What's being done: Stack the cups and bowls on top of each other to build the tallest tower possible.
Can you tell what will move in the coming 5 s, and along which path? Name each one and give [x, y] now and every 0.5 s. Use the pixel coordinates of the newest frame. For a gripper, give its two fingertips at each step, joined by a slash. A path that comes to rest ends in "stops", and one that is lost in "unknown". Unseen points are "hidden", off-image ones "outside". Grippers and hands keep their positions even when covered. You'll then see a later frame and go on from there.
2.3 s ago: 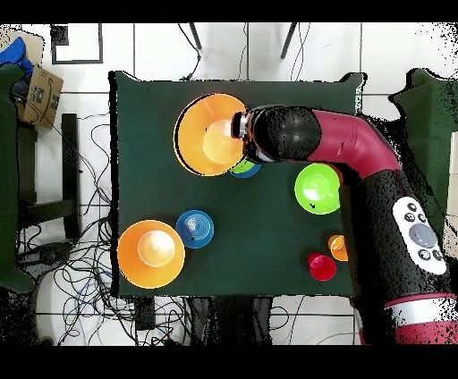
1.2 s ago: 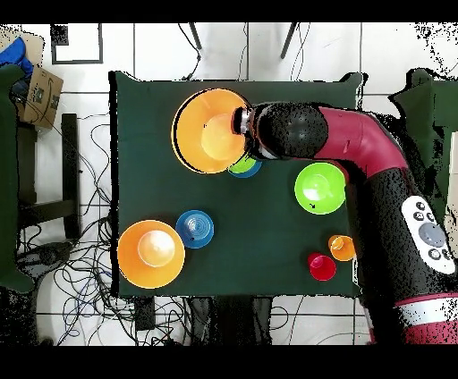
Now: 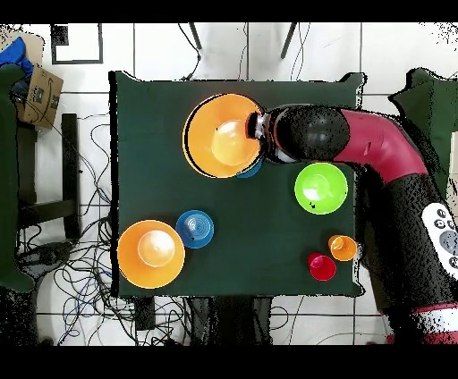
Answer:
large orange bowl: [224, 136] [225, 139] [229, 151] [233, 163] [233, 170] [224, 168] [210, 162] [208, 162] [205, 162] [202, 161] [205, 150]
gripper: [262, 124]/[262, 124] [262, 127]/[262, 127] [265, 139]/[265, 139] [268, 153]/[268, 153] [268, 159]/[268, 159] [259, 154]/[259, 154] [244, 148]/[244, 148] [241, 148]/[241, 148] [238, 147]/[238, 147] [235, 146]/[235, 146] [238, 136]/[238, 136]

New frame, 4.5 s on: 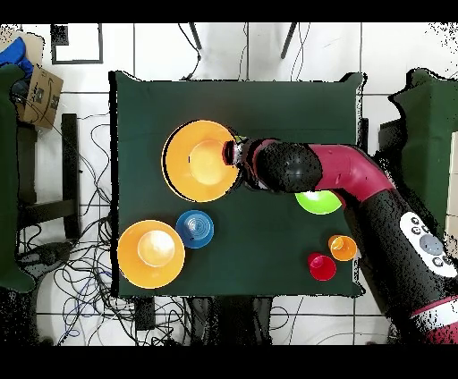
large orange bowl: [202, 161] [205, 150] [212, 146] [220, 146] [224, 151] [224, 157] [225, 158] [229, 158] [232, 159] [232, 162] [229, 163]
gripper: [235, 146]/[235, 146] [238, 135]/[238, 135] [244, 128]/[244, 128] [253, 128]/[253, 128] [256, 136]/[256, 136] [256, 143]/[256, 143] [257, 144]/[257, 144] [263, 146]/[263, 146] [266, 147]/[266, 147] [266, 149]/[266, 149] [261, 149]/[261, 149]

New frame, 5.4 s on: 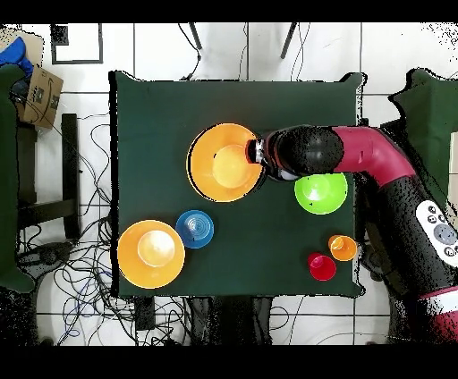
large orange bowl: [226, 162] [225, 164] [224, 163] [222, 161] [219, 159] [214, 156] [213, 154] [213, 154] [213, 154] stops
gripper: [258, 149]/[258, 149] [257, 150]/[257, 150] [255, 148]/[255, 148] [254, 146]/[254, 146] [251, 147]/[251, 147] [247, 148]/[247, 148] [247, 148]/[247, 148] [247, 148]/[247, 148] [248, 147]/[248, 147] stops

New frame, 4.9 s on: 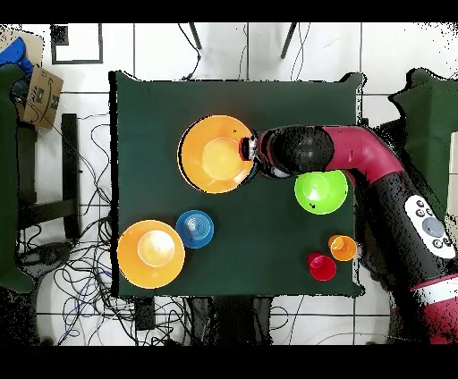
large orange bowl: [217, 154] [218, 159] [219, 159] [220, 159] [222, 159] [225, 156] [226, 155] [221, 157] stops
gripper: [251, 146]/[251, 146] [251, 150]/[251, 150] [252, 149]/[252, 149] [253, 149]/[253, 149] [255, 150]/[255, 150] [259, 148]/[259, 148] [260, 148]/[261, 148] [254, 148]/[269, 148] stops

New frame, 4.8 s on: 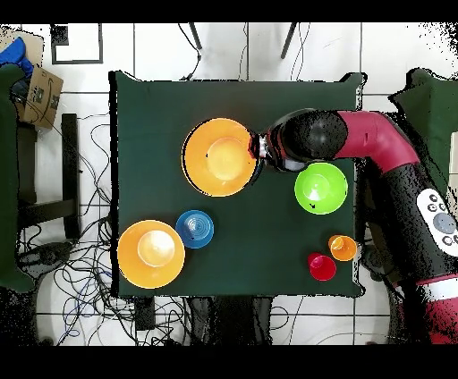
large orange bowl: [220, 157] [223, 156] [225, 155] [224, 153] [222, 150] [220, 149] [223, 148] [232, 150] [238, 151] [238, 151] [233, 150]
gripper: [255, 148]/[269, 148] [257, 148]/[267, 148] [262, 148]/[262, 148] [259, 146]/[259, 146] [258, 148]/[258, 148] [258, 145]/[258, 145] [260, 145]/[260, 145] [268, 146]/[268, 146] [277, 146]/[277, 146] [277, 147]/[277, 147] [270, 149]/[270, 149]

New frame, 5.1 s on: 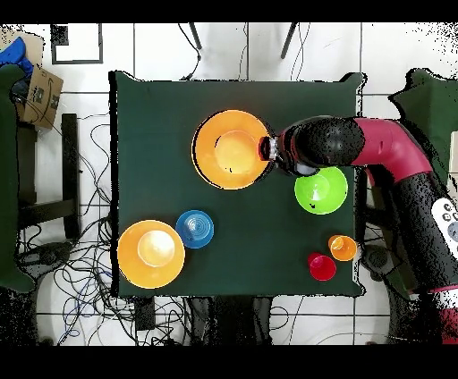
large orange bowl: [231, 149] [223, 151] [221, 152] [214, 151] [215, 150] [226, 149] [238, 151] [245, 152] [249, 153] stops
gripper: [269, 149]/[269, 149] [261, 152]/[261, 152] [258, 151]/[258, 151] [253, 151]/[253, 151] [253, 148]/[253, 148] [262, 148]/[262, 148] [276, 148]/[276, 148] [280, 150]/[280, 150] [287, 150]/[287, 150] stops

